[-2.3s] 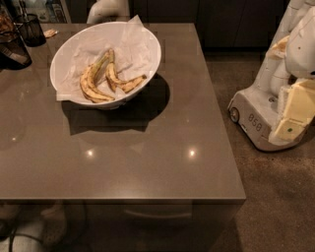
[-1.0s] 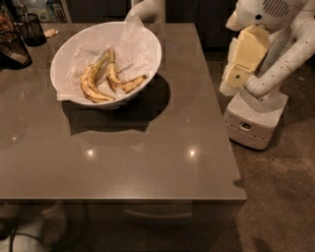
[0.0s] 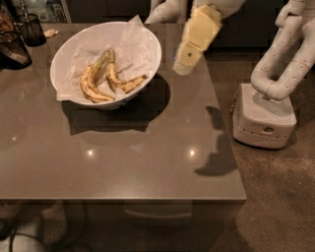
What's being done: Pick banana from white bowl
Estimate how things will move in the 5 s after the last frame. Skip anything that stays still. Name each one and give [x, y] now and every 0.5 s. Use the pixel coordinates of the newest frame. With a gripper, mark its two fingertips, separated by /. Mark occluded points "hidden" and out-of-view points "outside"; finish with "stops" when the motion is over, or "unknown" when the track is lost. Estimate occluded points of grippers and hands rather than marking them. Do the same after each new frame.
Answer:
robot gripper: [181, 72]/[191, 10] [158, 66]/[173, 9] [136, 61]/[154, 7] [113, 58]/[137, 17] [101, 58]/[132, 27] [104, 61]/[133, 33] [104, 66]/[134, 39] [102, 72]/[130, 45] [99, 78]/[122, 50] [100, 79]/[121, 53] [99, 81]/[119, 57]

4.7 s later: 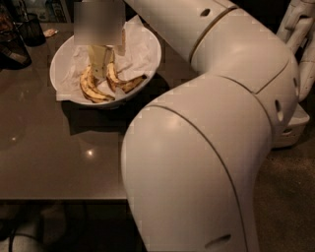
robot gripper: [100, 79]/[121, 54] [99, 81]/[118, 58] [97, 84]/[117, 62] [100, 85]/[118, 67] [103, 87]/[119, 71] [106, 89]/[121, 74] [110, 90]/[123, 76] [111, 90]/[123, 78] [112, 91]/[123, 79] [112, 92]/[122, 80] [112, 94]/[122, 81]

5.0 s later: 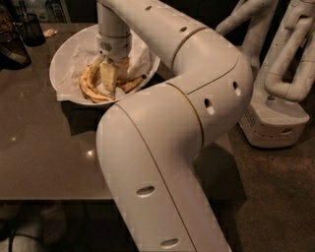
brown-spotted banana: [121, 79] [120, 78] [120, 76] [120, 73] [121, 68] [122, 64] [124, 62] [126, 62] [127, 60] stops
white bowl: [105, 65] [105, 65] [105, 65] [105, 65] [105, 65] [106, 65] [109, 65] [115, 66] stops
yellow spotted banana: [92, 82] [91, 82] [91, 82] [91, 82] [91, 82] [92, 82] [95, 82] [100, 83] stops
white paper liner: [108, 65] [107, 65] [107, 65] [107, 65] [107, 65] [108, 65] [112, 65] [117, 65] stops
robot gripper: [112, 94]/[122, 81] [112, 93]/[121, 81] [112, 90]/[120, 79] [111, 86]/[120, 75] [112, 81]/[120, 70] [113, 77]/[121, 66] [115, 75]/[123, 64] [117, 75]/[125, 63] [119, 72]/[127, 60] [122, 72]/[130, 60] [119, 71]/[127, 59]

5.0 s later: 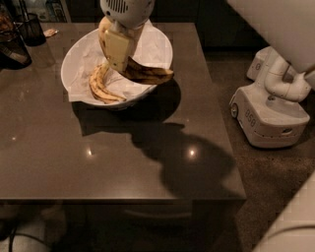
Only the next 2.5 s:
brown-spotted banana: [129, 61] [127, 63] [126, 76] [126, 91] [127, 99] [128, 107]
robot gripper: [119, 71]/[127, 59] [117, 74]/[126, 61] [116, 88]/[125, 74] [115, 102]/[125, 88] [115, 110]/[125, 95] [115, 118]/[125, 103]

